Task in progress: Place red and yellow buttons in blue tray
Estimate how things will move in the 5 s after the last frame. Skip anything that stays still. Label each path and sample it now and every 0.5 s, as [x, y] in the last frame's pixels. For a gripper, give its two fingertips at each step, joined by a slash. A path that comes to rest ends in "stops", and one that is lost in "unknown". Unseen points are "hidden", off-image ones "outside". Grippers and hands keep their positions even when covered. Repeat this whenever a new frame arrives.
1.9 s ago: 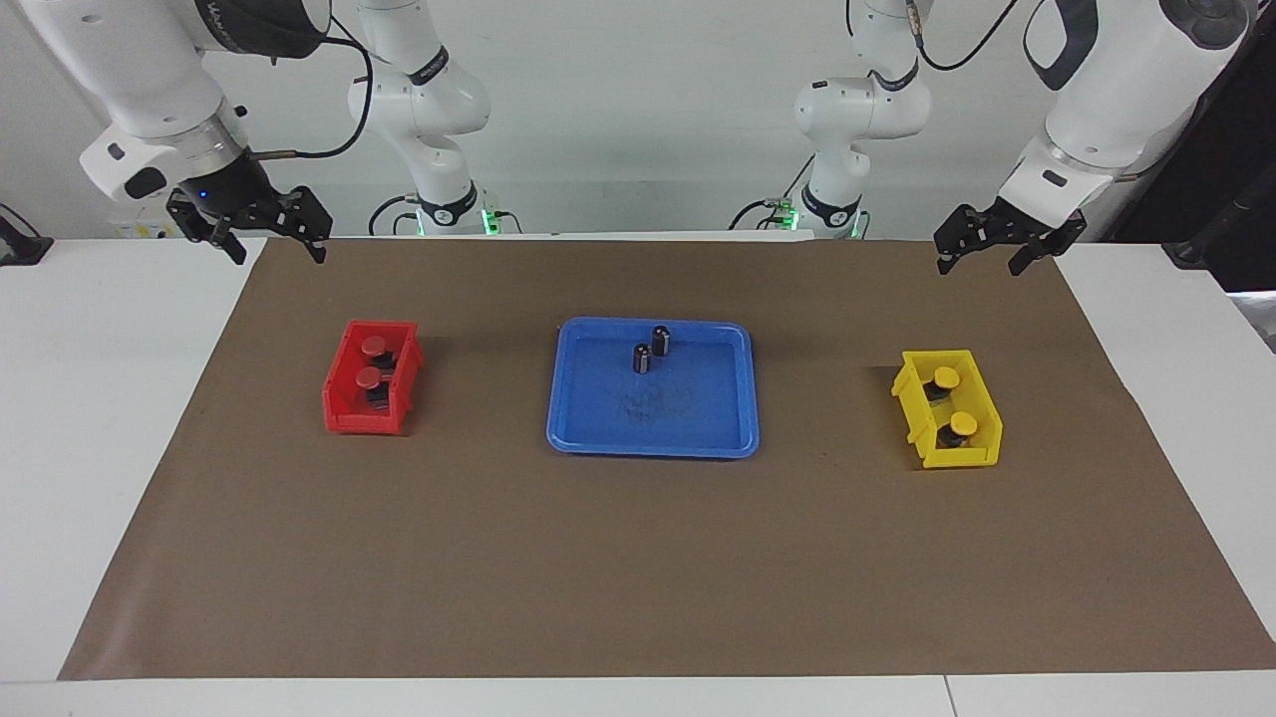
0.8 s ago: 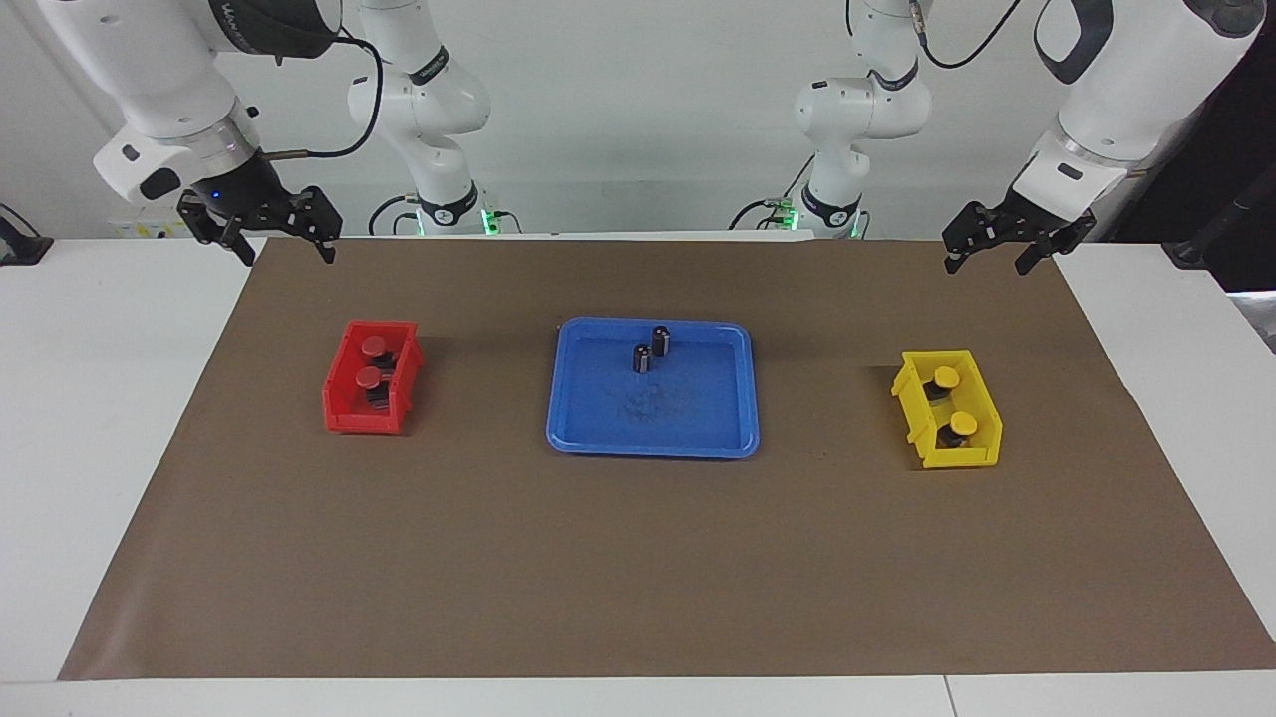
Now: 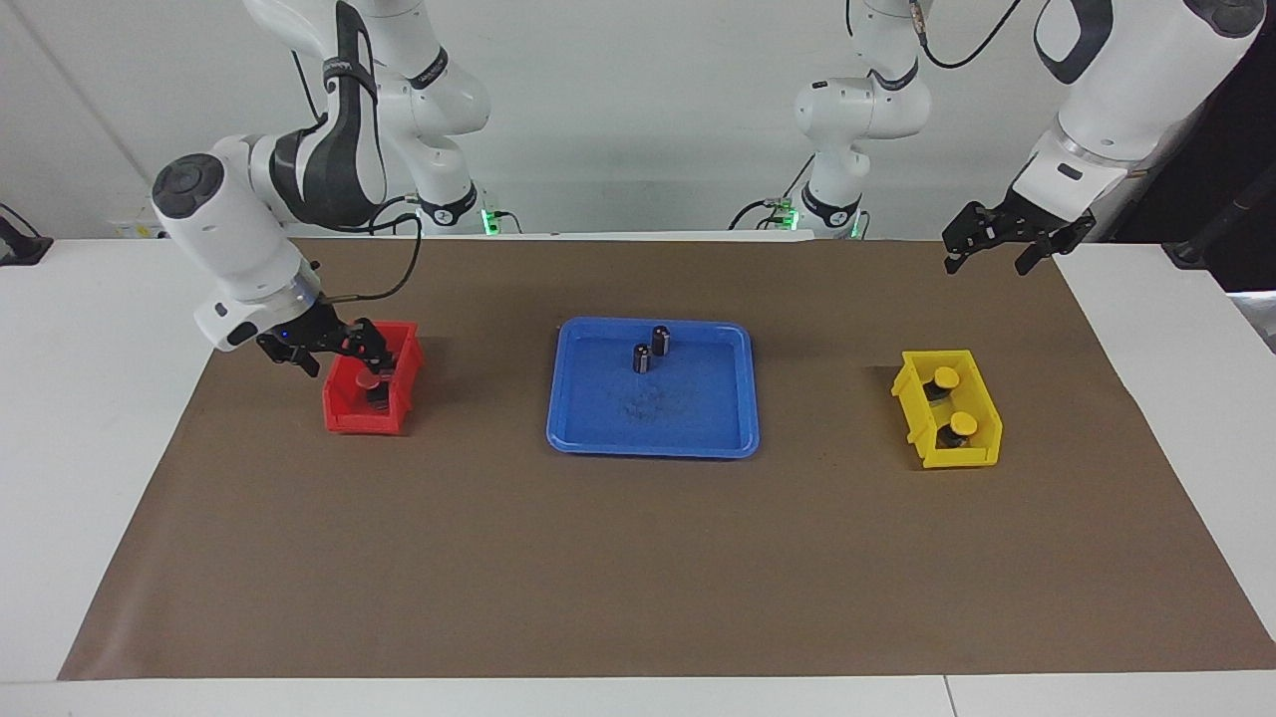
red push button: [373, 386] [373, 386] [373, 386] [373, 386] [370, 375] [474, 367] [623, 379] [645, 398] stops
yellow push button: [957, 430] [957, 430] [957, 430] [957, 430] [957, 430] [957, 430] [957, 430] [957, 430] [957, 430] [961, 411] [897, 402]
robot's left gripper: [955, 268]/[1020, 268] [955, 268]/[1020, 268] [947, 267]/[1013, 269] [953, 270]/[1017, 267] [950, 271]/[1013, 268] [974, 334]/[1032, 329] [964, 409]/[1003, 405] [953, 422]/[990, 418] [948, 428]/[982, 425] [955, 420]/[978, 418] [852, 378]/[878, 373]
robot's right gripper: [316, 372]/[374, 370] [340, 386]/[383, 384] [343, 385]/[382, 382] [352, 385]/[381, 383] [348, 378]/[374, 374] [432, 362]/[462, 361] [629, 376]/[655, 377] [632, 395]/[656, 396] [619, 397]/[663, 401] [410, 361]/[464, 360] [336, 345]/[379, 340]

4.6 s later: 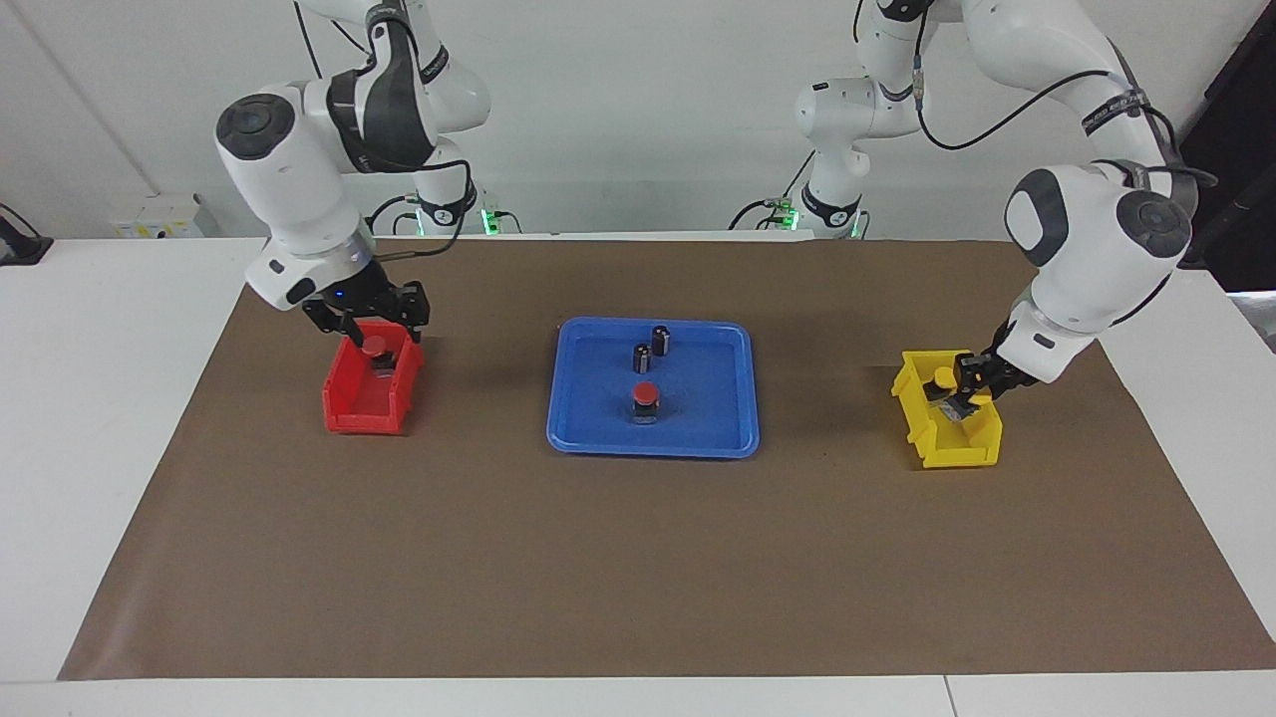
red push button: [379, 354] [379, 354] [379, 354] [379, 354] [378, 354] [380, 353] [467, 357] [589, 378] [594, 400] stops
yellow push button: [963, 402] [871, 402] [780, 401] [688, 400] stops
robot's left gripper: [964, 400]/[989, 398] [778, 374]/[803, 368] [697, 390]/[720, 384] [678, 399]/[700, 392] [682, 394]/[728, 378] [813, 355]/[873, 344] [942, 319]/[1005, 318] [952, 307]/[1016, 307] [975, 309]/[1039, 311] [982, 314]/[1048, 317] [961, 359]/[1020, 360]
robot's right gripper: [364, 344]/[416, 340] [343, 348]/[385, 343] [354, 355]/[391, 350] [357, 357]/[392, 351] [365, 358]/[391, 354] [357, 352]/[382, 347] [460, 359]/[488, 356] [584, 384]/[609, 384] [582, 405]/[606, 405] [528, 400]/[585, 405] [406, 348]/[470, 357]

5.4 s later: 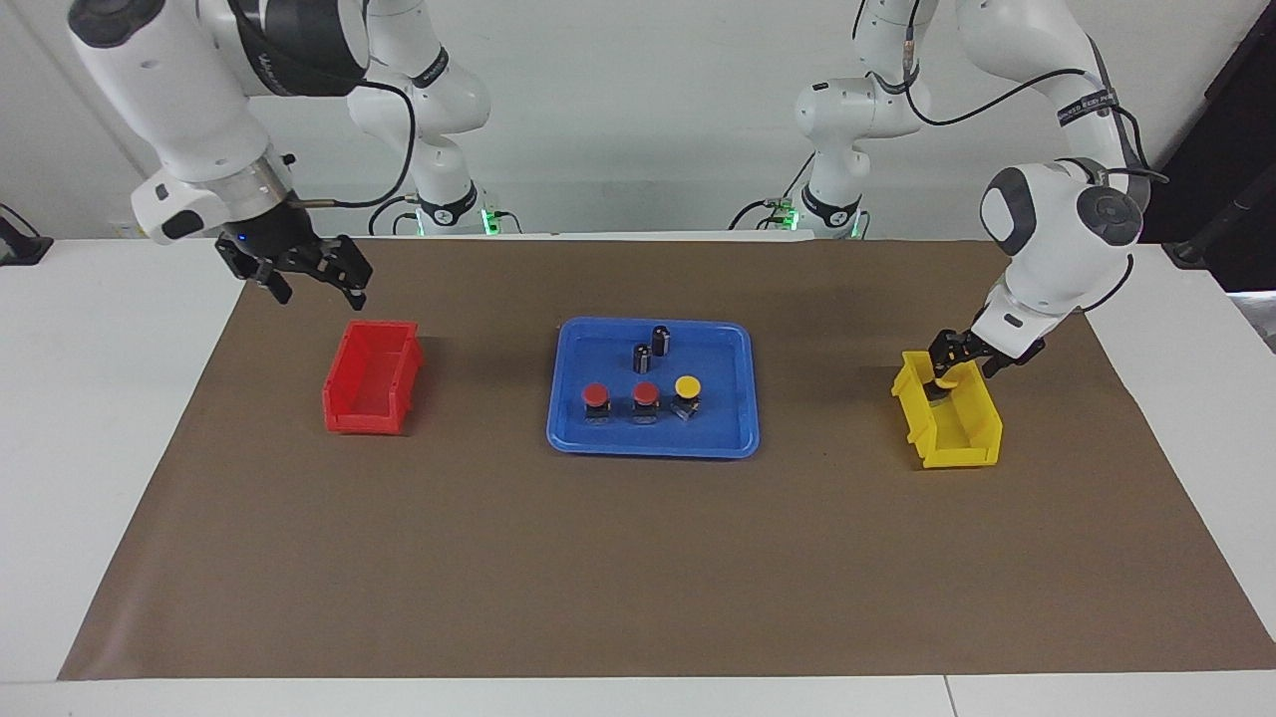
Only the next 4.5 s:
yellow push button: [941, 384] [941, 384] [945, 379] [900, 371] [775, 372] [730, 382] [724, 391] stops
robot's left gripper: [940, 375]/[986, 374] [929, 378]/[973, 376] [931, 383]/[959, 382] [921, 354]/[947, 352] [744, 365]/[768, 362] [712, 380]/[735, 376] [715, 388]/[740, 383] [716, 370]/[769, 359] [804, 326]/[863, 321] [924, 280]/[985, 279]
robot's right gripper: [285, 297]/[354, 304] [222, 273]/[294, 279] [217, 257]/[287, 263] [228, 263]/[298, 269] stops

